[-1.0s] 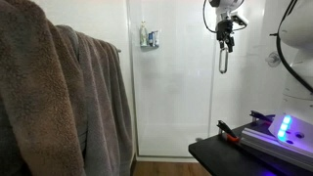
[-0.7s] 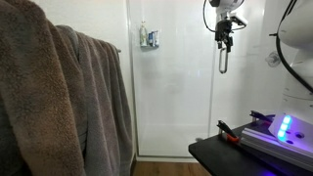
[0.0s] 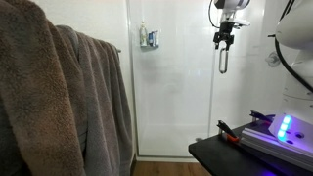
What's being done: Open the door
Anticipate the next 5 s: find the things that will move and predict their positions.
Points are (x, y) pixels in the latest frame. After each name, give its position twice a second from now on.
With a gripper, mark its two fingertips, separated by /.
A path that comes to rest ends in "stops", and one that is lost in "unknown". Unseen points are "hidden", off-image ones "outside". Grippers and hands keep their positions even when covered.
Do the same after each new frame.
gripper: (226, 51)/(217, 50) (230, 47)/(220, 47) (237, 44)/(226, 46) (232, 53)/(221, 53) (233, 51)/(222, 51) (233, 51)/(222, 52) (232, 52)/(221, 53) (232, 52)/(221, 52) (230, 53)/(222, 54) (228, 54)/(226, 54) (231, 53)/(228, 53)

